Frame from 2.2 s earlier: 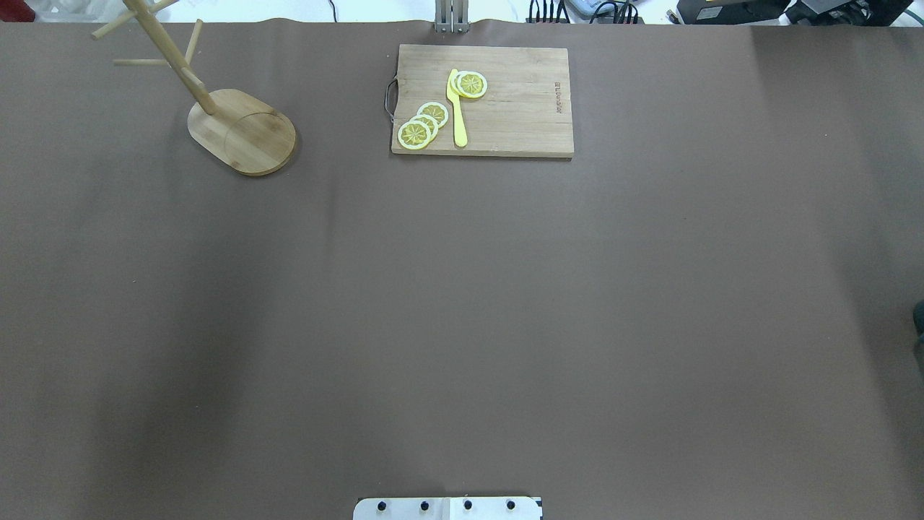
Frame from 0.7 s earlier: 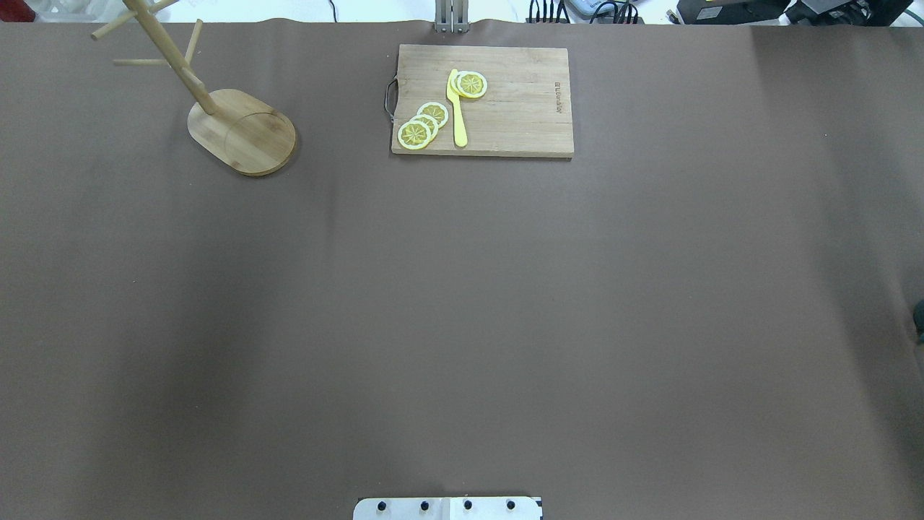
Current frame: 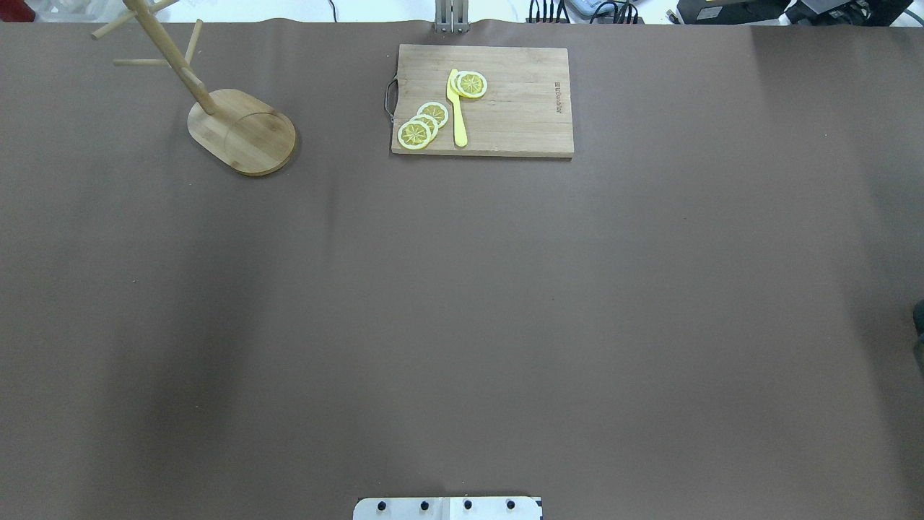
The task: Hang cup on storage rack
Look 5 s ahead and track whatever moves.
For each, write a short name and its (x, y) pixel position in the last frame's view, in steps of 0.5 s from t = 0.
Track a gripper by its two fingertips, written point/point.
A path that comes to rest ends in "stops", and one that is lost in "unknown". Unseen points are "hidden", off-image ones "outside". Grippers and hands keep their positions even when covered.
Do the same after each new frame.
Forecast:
blue mug: (921, 316) (921, 316) (921, 316) (921, 316) (918, 313) (910, 288) (886, 229) (805, 195) (679, 194) (567, 215) (499, 220)
robot's right gripper: outside outside outside outside outside outside outside (846, 198)/(848, 199) (706, 200)/(709, 202) (594, 227)/(596, 229) (510, 223)/(511, 225)

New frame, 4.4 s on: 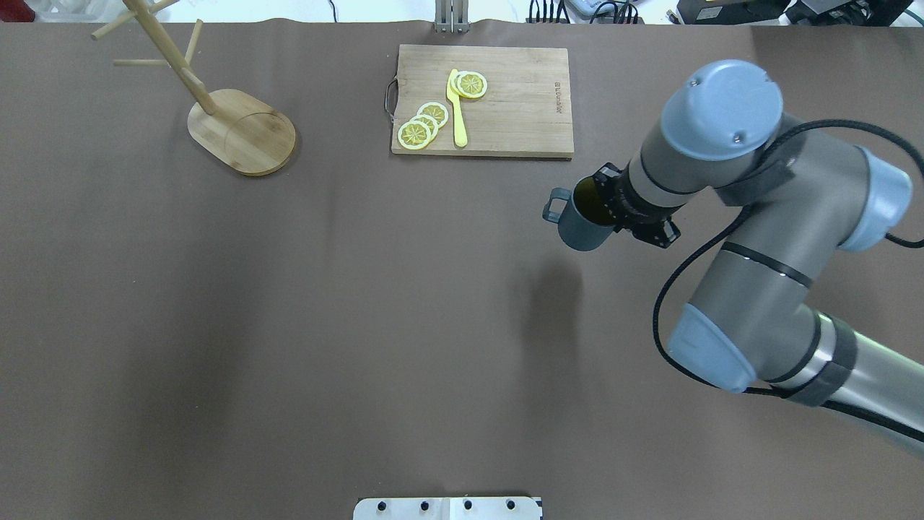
blue mug: (583, 214) (515, 219) (453, 224) hidden hidden hidden (426, 237) stops
robot's left gripper: outside outside outside outside outside outside outside outside (73, 155)/(102, 189) (237, 175)/(270, 208) (298, 180)/(329, 214)
robot's right gripper: (616, 224)/(618, 226) (526, 220)/(528, 222) (464, 235)/(465, 237) (432, 244)/(433, 247) (433, 245)/(435, 251) (431, 225)/(443, 248) (449, 175)/(482, 221) (535, 161)/(579, 202) (654, 154)/(711, 178) (783, 168)/(844, 178) outside

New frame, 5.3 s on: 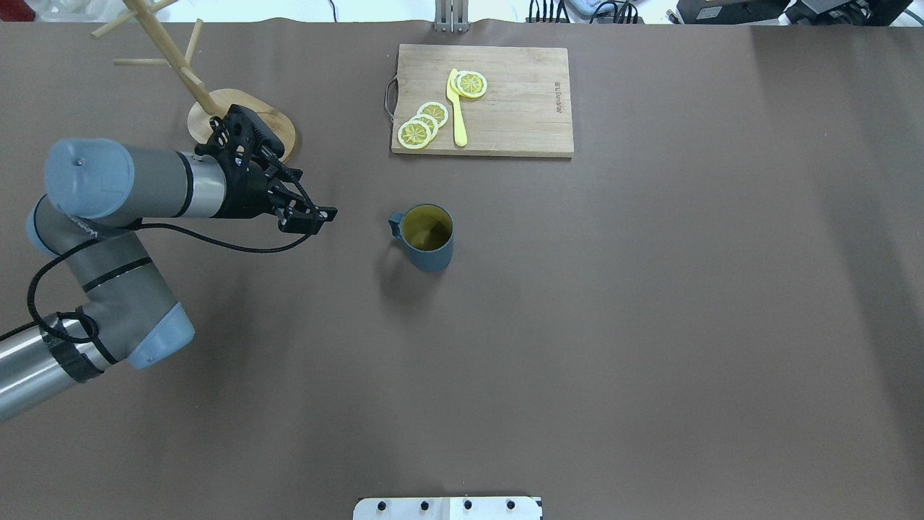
robot's left gripper: (303, 178)/(334, 213) (325, 203)/(356, 238) (349, 212)/(380, 245) (362, 213)/(395, 244) (378, 211)/(406, 238) (381, 212)/(407, 235) (385, 212)/(409, 234) (396, 212)/(416, 231) (401, 214)/(418, 230) (406, 215)/(420, 228) (415, 217)/(419, 221)

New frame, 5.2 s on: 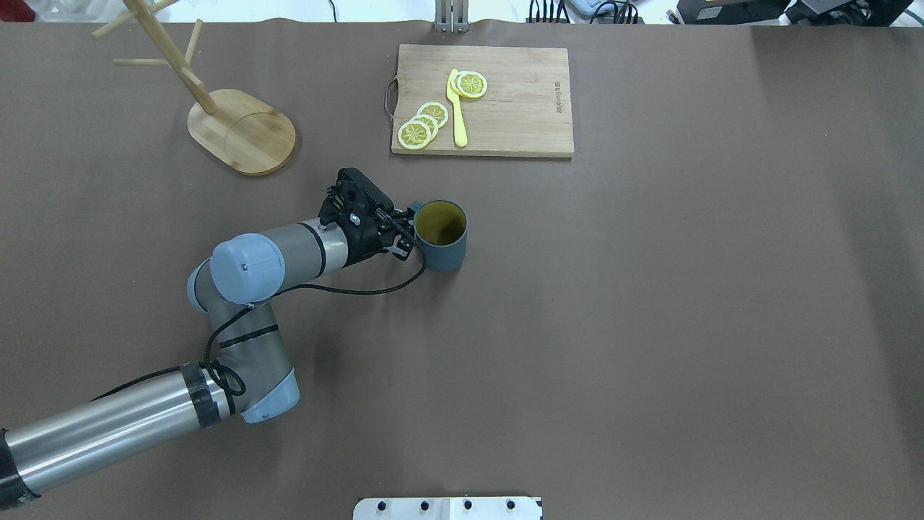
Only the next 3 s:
blue mug: (440, 234) (439, 190) (442, 143) (425, 79) (370, 12) hidden hidden
robot's left gripper: (417, 214)/(418, 215) (413, 184)/(415, 185) (424, 167)/(426, 166) (424, 123)/(425, 120) (390, 48)/(389, 45) (354, 12)/(352, 9) (317, 2)/outside

